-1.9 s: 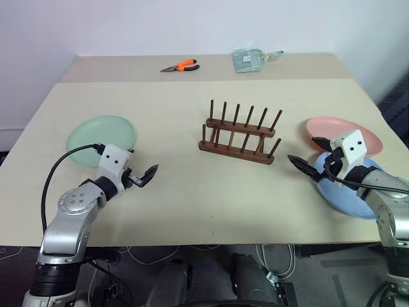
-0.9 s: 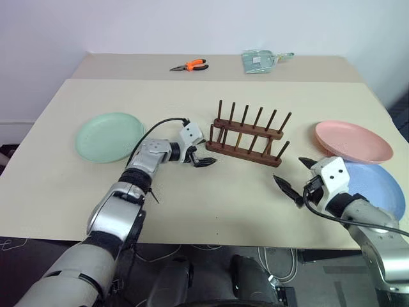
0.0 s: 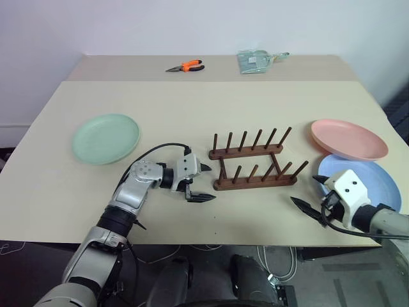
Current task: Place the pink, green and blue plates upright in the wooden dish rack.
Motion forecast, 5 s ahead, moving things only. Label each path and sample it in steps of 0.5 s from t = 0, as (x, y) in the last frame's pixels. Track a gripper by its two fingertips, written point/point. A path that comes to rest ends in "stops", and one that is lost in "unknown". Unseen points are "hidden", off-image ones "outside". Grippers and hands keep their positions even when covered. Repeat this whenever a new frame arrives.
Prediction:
wooden dish rack: (255, 162) (252, 150) (251, 138) (252, 138) (253, 138) (255, 138) (252, 137) (251, 137) (248, 136) (245, 136) (244, 136)
pink plate: (350, 139) (347, 139) (346, 139) (340, 109) (334, 80) (320, 59) (307, 98) (302, 113) (298, 111) (298, 110) (306, 98)
left gripper: (212, 169)/(217, 197) (215, 167)/(220, 181) (214, 162)/(219, 166) (216, 162)/(221, 166) (218, 162)/(223, 167) (219, 161)/(224, 166) (217, 161)/(222, 167) (216, 161)/(221, 168) (217, 162)/(222, 168) (217, 163)/(222, 169) (214, 165)/(219, 170)
right gripper: (290, 196)/(312, 177) (285, 180)/(297, 169) (281, 164)/(286, 161) (294, 135)/(300, 132) (307, 106)/(313, 104) (311, 83)/(318, 82) (296, 102)/(309, 97) (297, 116)/(319, 104) (296, 133)/(322, 116) (292, 134)/(308, 117) (297, 122)/(304, 118)

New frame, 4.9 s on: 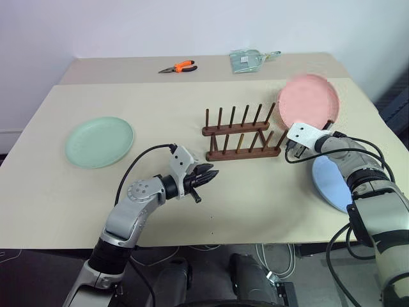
pink plate: (308, 104) (297, 77) (287, 79) (283, 98) (282, 112) (291, 114) (289, 114) (287, 113) (285, 113) (283, 112) (282, 111)
green plate: (100, 143) (101, 142) (101, 141) (100, 142) (100, 142) (108, 138) (135, 102) (179, 82) (222, 62) (249, 62) (252, 83)
blue plate: (353, 183) (354, 184) (355, 184) (354, 184) (354, 184) (362, 190) (359, 188) (358, 187) (356, 186) (355, 184) (353, 183)
left gripper: (214, 165)/(219, 171) (211, 163)/(216, 169) (210, 164)/(215, 170) (197, 154)/(209, 164) (146, 135)/(169, 143) (69, 155)/(91, 143) (110, 118)/(123, 122) (122, 115)/(139, 120) (134, 113)/(156, 119) (164, 130)/(184, 140) (197, 156)/(213, 173)
right gripper: (297, 127)/(304, 123) (294, 102)/(304, 97) (290, 98)/(302, 94) (296, 94)/(313, 83) (287, 95)/(308, 68) (210, 159)/(218, 122) (211, 162)/(219, 126) (223, 128)/(234, 104) (236, 94)/(249, 81) (246, 78)/(259, 74) (251, 86)/(262, 85)

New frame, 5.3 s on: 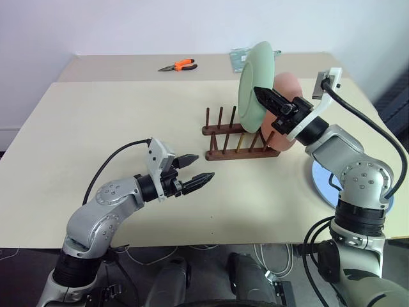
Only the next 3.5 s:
pink plate: (282, 111) (282, 111) (290, 114) (288, 113) (285, 112) stops
green plate: (256, 87) (253, 113) (259, 114) (257, 114) (255, 114) stops
blue plate: (353, 183) (353, 183) (360, 187) (367, 149) (359, 23) (223, 50) (219, 94) (220, 115)
left gripper: (199, 155)/(215, 173) (201, 154)/(217, 171) (209, 164)/(222, 183) (210, 165)/(222, 186) (195, 151)/(208, 168) (185, 150)/(201, 165) stops
right gripper: (254, 88)/(265, 88) (259, 93)/(275, 78) (316, 171)/(339, 157) (335, 150)/(346, 143) (352, 8)/(362, 5) (225, 14)/(237, 14) (220, 61)/(233, 60) (251, 56)/(272, 42)

